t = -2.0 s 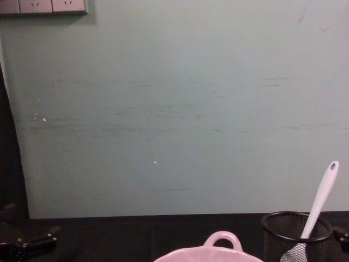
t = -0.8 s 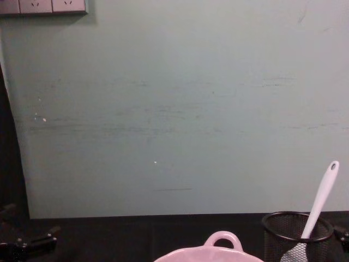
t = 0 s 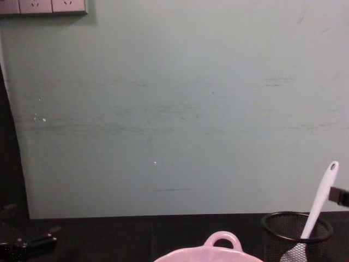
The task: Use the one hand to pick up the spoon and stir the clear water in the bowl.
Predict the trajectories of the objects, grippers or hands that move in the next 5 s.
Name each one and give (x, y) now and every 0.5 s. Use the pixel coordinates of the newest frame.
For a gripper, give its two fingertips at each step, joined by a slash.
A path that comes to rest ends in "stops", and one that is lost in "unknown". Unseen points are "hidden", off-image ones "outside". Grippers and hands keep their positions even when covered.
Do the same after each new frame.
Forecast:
white silicone spatula: (309, 227) (309, 227) (309, 227) (308, 227) (306, 215) (302, 187) (296, 145) (294, 137) (271, 161) (241, 191) (212, 221)
robot's right gripper: (334, 195)/outside (317, 170)/(342, 200) (309, 165)/(331, 191) (313, 169)/(329, 187) (321, 173)/(326, 178) (310, 138)/(314, 139) (298, 81)/(302, 81) (297, 80)/(302, 79) (296, 79)/(300, 78) (242, 91)/(247, 90) (209, 158)/(213, 155)

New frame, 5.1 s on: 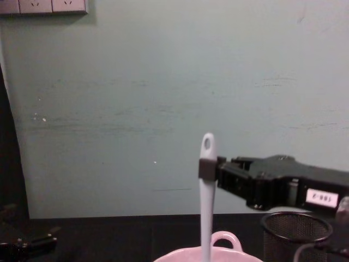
white silicone spatula: (206, 227) (190, 233) (216, 222) (210, 222) (193, 226) (185, 230) (191, 235) (197, 239) (190, 234) (201, 225) (232, 223)
robot's right gripper: (203, 167)/(208, 165) (183, 182)/(188, 179) (215, 162)/(220, 161) (231, 169)/(236, 167) (188, 178)/(194, 175) (190, 164)/(195, 163) (231, 157)/(236, 155) (223, 173)/(228, 171) (176, 180)/(182, 178) (204, 171)/(209, 170) (243, 163)/(248, 162)

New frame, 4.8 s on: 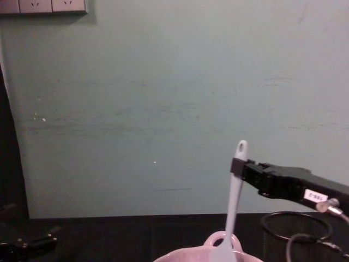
white silicone spatula: (231, 221) (234, 225) (189, 240) (201, 229) (224, 223) (215, 232) (184, 244) (189, 237) (218, 229) (227, 232) (201, 239)
robot's right gripper: (234, 164)/(239, 164) (235, 167)/(240, 165) (188, 181)/(193, 178) (189, 175)/(194, 173) (232, 165)/(237, 164) (224, 169)/(229, 167) (174, 186)/(179, 183) (177, 180)/(183, 179) (216, 173)/(221, 171) (229, 173)/(234, 170) (171, 186)/(177, 182)

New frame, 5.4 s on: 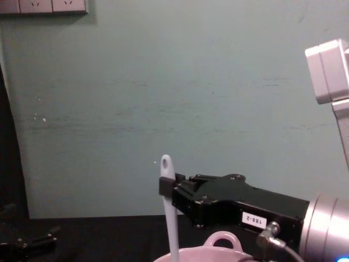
white silicone spatula: (173, 244) (196, 240) (219, 235) (223, 231) (223, 228) (223, 224) (204, 237) (202, 205) (204, 163) (255, 116) (289, 131)
robot's right gripper: (163, 184)/(169, 181) (210, 169)/(216, 167) (224, 173)/(229, 171) (178, 184)/(184, 181) (176, 175)/(181, 173) (219, 168)/(224, 166) (206, 177)/(211, 175) (175, 173)/(181, 171) (208, 91)/(213, 90) (260, 45)/(265, 44) (295, 78)/(300, 77)

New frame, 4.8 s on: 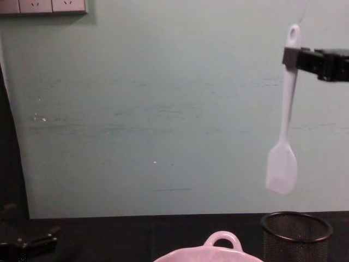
white silicone spatula: (286, 114) (295, 157) (298, 201) (304, 212) (306, 218) (306, 222) (305, 225) stops
robot's right gripper: (288, 55)/(294, 55) (295, 103)/(300, 102) (300, 147)/(305, 147) (312, 157)/(316, 159) (317, 165)/(320, 167) (308, 174)/(315, 180) (311, 181)/(330, 195) (328, 193)/outside (346, 197)/outside outside outside

